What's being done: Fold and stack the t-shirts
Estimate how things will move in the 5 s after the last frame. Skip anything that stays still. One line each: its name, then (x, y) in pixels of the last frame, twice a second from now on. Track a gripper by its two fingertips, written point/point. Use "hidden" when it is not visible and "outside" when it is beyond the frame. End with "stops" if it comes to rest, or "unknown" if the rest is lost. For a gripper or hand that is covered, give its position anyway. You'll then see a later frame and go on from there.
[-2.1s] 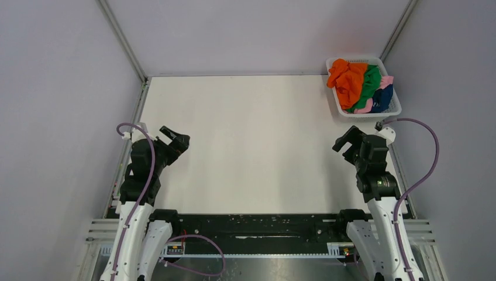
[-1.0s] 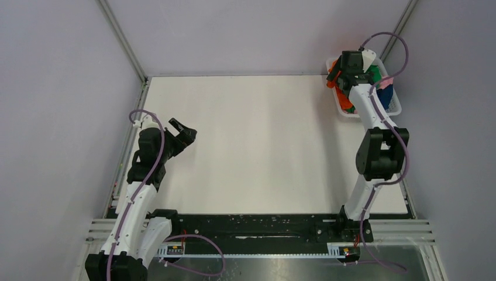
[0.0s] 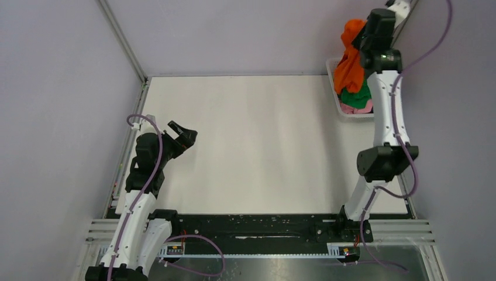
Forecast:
orange t-shirt: (351, 61) (305, 91) (249, 137) (276, 159) (277, 160) (277, 160) (277, 160) (273, 161) (268, 154) (260, 149) (267, 146)
robot's left gripper: (179, 142)/(195, 131) (180, 146)/(195, 135) (177, 153)/(193, 140) (187, 158)/(202, 144) (212, 154)/(229, 144) (229, 156)/(243, 152) (244, 155)/(245, 155) (238, 153)/(238, 153) (232, 146)/(233, 146) (208, 130)/(209, 130) (147, 113)/(147, 114)
robot's right gripper: (361, 37)/(361, 37) (307, 29)/(307, 29) (276, 106)/(276, 106) (314, 145)/(335, 154) (299, 146)/(321, 148) (294, 143)/(316, 141) (292, 142)/(313, 140) (287, 142)/(300, 140) (298, 127)/(298, 127) (315, 119)/(315, 119) (370, 114)/(370, 114)

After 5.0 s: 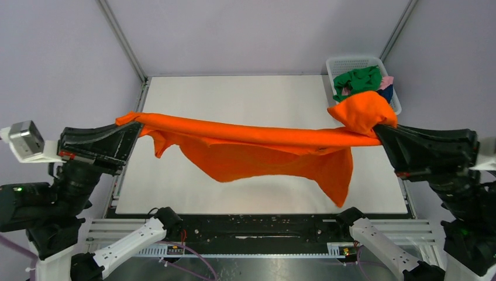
orange t-shirt: (267, 146) (265, 159) (256, 166) (256, 167) (258, 164) (259, 157) (274, 144) stops
robot's left gripper: (143, 114)/(144, 115) (166, 90)/(166, 90) (178, 136)/(197, 125) (192, 129)/(212, 119) (211, 149)/(230, 141) (221, 159)/(239, 149) (263, 168)/(281, 161) (218, 162)/(238, 154) (192, 179)/(210, 168) (207, 168)/(222, 162) (216, 152)/(229, 146)
robot's right gripper: (375, 116)/(375, 116) (360, 93)/(360, 93) (280, 106)/(299, 106) (283, 118)/(304, 121) (275, 177)/(295, 179) (272, 150)/(291, 156) (269, 108)/(286, 114) (292, 121)/(313, 127) (306, 151)/(326, 159) (305, 156)/(326, 164) (305, 159)/(326, 166)

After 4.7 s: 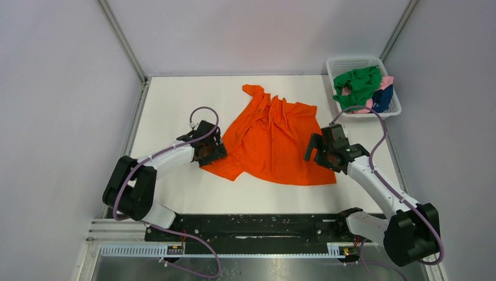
robot's left gripper: (211, 162)/(225, 156) (215, 144)/(229, 138) (186, 152)/(201, 142) (193, 155)/(206, 150) (199, 155)/(210, 151) (212, 165)/(220, 163) (219, 185)/(229, 183) (215, 182)/(228, 179) (229, 173)/(230, 173) (219, 181)/(219, 180) (217, 183)/(218, 183)
robot's right gripper: (305, 158)/(326, 165) (305, 159)/(326, 166) (306, 157)/(327, 164) (306, 158)/(327, 165) (307, 159)/(327, 165) (307, 159)/(328, 166) (307, 160)/(328, 166) (307, 159)/(328, 166) (308, 160)/(329, 166) (316, 161)/(337, 170) (322, 175)/(342, 187)

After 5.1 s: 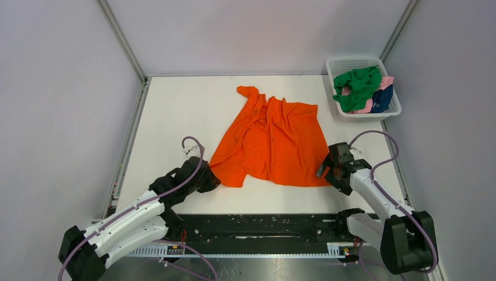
orange t-shirt: (273, 143) (273, 142) (261, 132) (245, 135) (231, 166) (258, 161) (250, 143) stops
robot's left gripper: (219, 181)/(219, 181) (217, 171)/(218, 171) (195, 122)/(195, 121) (109, 81)/(110, 81) (65, 80)/(65, 81) (171, 77)/(172, 77) (196, 81)/(202, 80) (189, 81)/(210, 76) (200, 151)/(218, 141) (192, 168)/(210, 157) (190, 167)/(210, 157)
robot's right gripper: (320, 177)/(340, 189) (323, 177)/(323, 177) (335, 135)/(335, 135) (377, 109)/(377, 109) (398, 120)/(398, 120) (342, 112)/(342, 112) (313, 100)/(317, 102) (307, 95)/(327, 103) (296, 150)/(316, 158) (302, 162)/(321, 171) (307, 157)/(326, 167)

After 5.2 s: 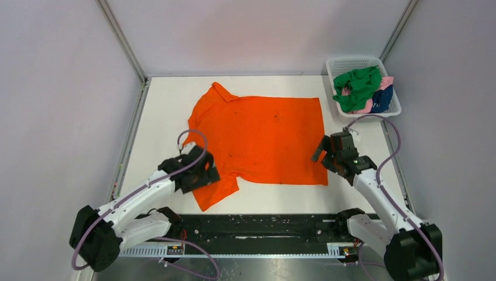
orange t-shirt: (251, 143) (251, 143) (251, 143) (251, 143) (252, 142) (253, 139) (254, 132) (254, 126) (254, 124) (253, 127) (252, 137)
robot's left gripper: (194, 187)/(216, 179) (199, 205)/(208, 201) (201, 203)/(202, 203) (202, 203)/(203, 202) (211, 200)/(211, 200) (217, 181)/(217, 181) (210, 146)/(211, 146) (208, 117)/(208, 117) (196, 106)/(213, 96) (202, 136)/(218, 125) (197, 158)/(214, 146)
robot's right gripper: (314, 157)/(334, 167) (318, 163)/(337, 173) (319, 173)/(337, 186) (314, 179)/(323, 187) (318, 181)/(318, 181) (317, 170)/(317, 170) (317, 152)/(317, 152) (317, 131)/(317, 131) (308, 113)/(324, 124) (282, 127)/(299, 135) (278, 150)/(296, 158)

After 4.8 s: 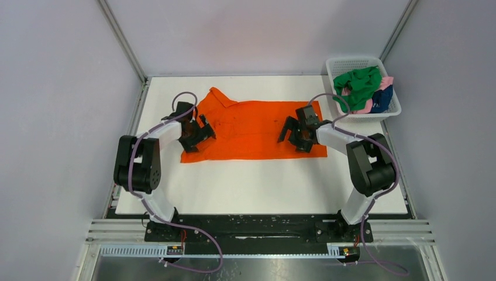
orange t-shirt: (253, 130) (250, 153) (251, 162) stops
robot's left gripper: (198, 150)/(215, 138) (194, 178)/(211, 166) (188, 173)/(206, 159) (200, 121)/(215, 112) (202, 118)/(212, 113) (205, 118)/(209, 116) (205, 116)/(206, 115) (203, 119)/(204, 119) (202, 128)/(203, 127) stops
robot's right gripper: (278, 141)/(296, 150) (278, 167)/(295, 174) (281, 168)/(300, 174) (288, 151)/(308, 158) (292, 153)/(311, 160) (294, 152)/(313, 159) (300, 144)/(320, 152) (307, 123)/(325, 132) (309, 119)/(326, 127) (303, 120)/(317, 109) (312, 133)/(319, 121)

